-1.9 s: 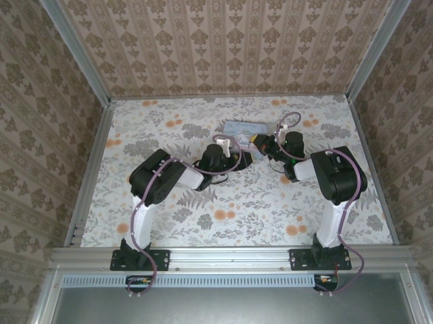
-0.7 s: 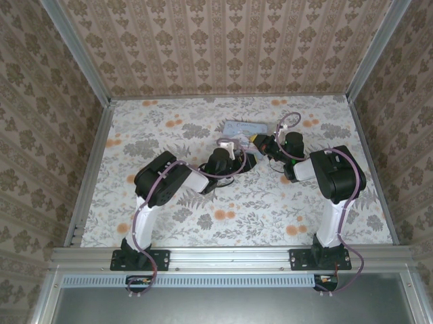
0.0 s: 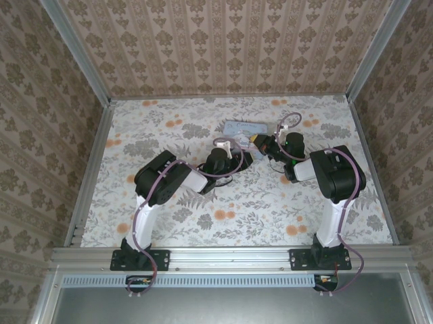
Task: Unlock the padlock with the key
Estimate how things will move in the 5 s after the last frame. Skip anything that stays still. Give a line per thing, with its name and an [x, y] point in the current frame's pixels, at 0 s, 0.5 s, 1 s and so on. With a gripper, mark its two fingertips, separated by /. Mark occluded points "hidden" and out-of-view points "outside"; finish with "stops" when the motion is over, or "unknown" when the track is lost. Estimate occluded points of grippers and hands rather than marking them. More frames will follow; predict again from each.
robot's left gripper: [246, 159]/[252, 157] [245, 157]/[247, 157] [242, 157]/[242, 156] [234, 157]/[234, 156] [236, 153]/[236, 153] stops
robot's right gripper: [252, 138]/[252, 138] [252, 138]/[252, 139] [255, 136]/[255, 136] [251, 170]/[251, 170] [250, 171]/[251, 171] [250, 166]/[251, 166] [250, 161]/[251, 162] [250, 160]/[250, 160] [249, 159]/[249, 159] [248, 158]/[248, 159] [246, 156]/[247, 157]

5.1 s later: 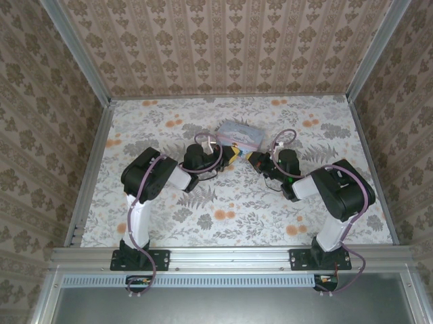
light blue cartoon tin box: [239, 140] [238, 139] [237, 137] [235, 136] [233, 135] [232, 134] [233, 136] [234, 138] [236, 141] [238, 143] [239, 144]
small blue padlock: [239, 153] [239, 151] [238, 149] [237, 147] [236, 146] [234, 147] [233, 152] [232, 157] hidden hidden hidden
small silver key: [244, 156] [244, 153] [243, 151] [242, 150] [240, 148] hidden hidden [236, 161] hidden hidden hidden
robot's left gripper: [238, 153]/[238, 152] [237, 151]/[237, 151] [236, 150]/[236, 149] [235, 149]/[235, 148] [234, 147]/[234, 146] [233, 148]/[233, 147] [231, 155]/[231, 155] [230, 158]/[230, 158] [230, 161]/[230, 160] stops
robot's right gripper: [246, 156]/[246, 156] [246, 153]/[246, 154] [244, 152]/[245, 152] [244, 148]/[244, 149] [240, 146]/[240, 146] [238, 145]/[239, 149] [239, 151]/[244, 158] [239, 160]/[246, 162] [229, 164]/[237, 160] [231, 171]/[236, 167] [234, 173]/[239, 169]

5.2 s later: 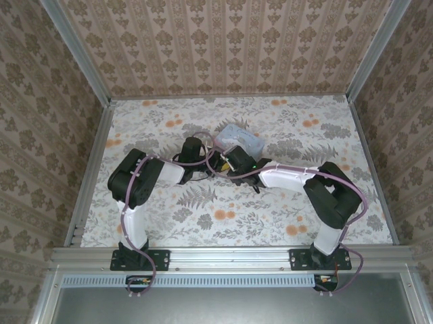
robot's right gripper: [235, 172]/[240, 169] [239, 166]/[241, 165] [238, 164]/[238, 164] [235, 162]/[239, 162] [234, 161]/[241, 159] [234, 161]/[239, 158] [238, 169]/[242, 165] [238, 169]/[242, 166] [239, 165]/[241, 163] [237, 163]/[238, 163] [236, 162]/[240, 162]

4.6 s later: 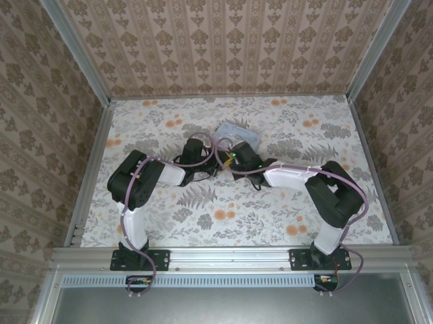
small silver key: hidden [232, 167] [231, 169] [231, 168] [232, 166] [233, 163] [231, 162] [228, 160] stops
robot's left gripper: [231, 160]/[231, 160] [231, 160]/[231, 159] [228, 166]/[232, 161] [222, 164]/[231, 156] [208, 154]/[221, 147] [199, 143]/[215, 138] [197, 142]/[213, 137] [197, 142]/[213, 136] [197, 141]/[213, 137] [198, 136]/[215, 133] [198, 138]/[215, 135]
robot's right gripper: [238, 163]/[238, 163] [236, 163]/[242, 163] [238, 161]/[246, 163] [242, 149]/[249, 152] [245, 153]/[251, 156] [237, 157]/[243, 159] [231, 157]/[238, 159] [235, 156]/[235, 156] [238, 158]/[242, 159] [235, 155]/[240, 157] [233, 152]/[237, 154]

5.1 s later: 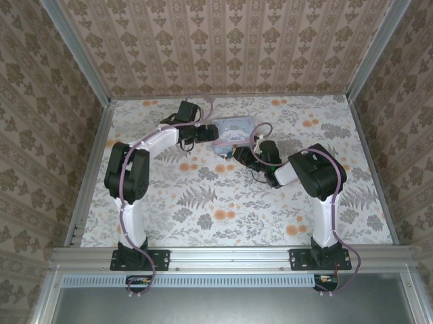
small blue padlock: [230, 154] [231, 153] [231, 151] [234, 150] [241, 148] [250, 150] [261, 165] stops
small silver key: [226, 159] [226, 157] [227, 156] [229, 155] [236, 152] [245, 153] [255, 167] stops
robot's left gripper: [198, 139]/[215, 136] [200, 141]/[217, 138] [201, 140]/[219, 139] [202, 138]/[220, 138] [205, 137]/[222, 137] [205, 136]/[223, 137] [204, 138]/[223, 139] [196, 138]/[218, 138] [163, 125]/[188, 124] [131, 136]/[158, 137] [125, 154]/[149, 153]
robot's right gripper: [233, 152]/[237, 154] [234, 151]/[235, 152] [235, 151]/[236, 151] [239, 150]/[239, 150] [244, 147]/[244, 147] [255, 151]/[255, 151] [265, 163]/[267, 166] [284, 153]/[292, 166] [292, 138]/[309, 150] [303, 128]/[326, 136] [298, 143]/[322, 148]

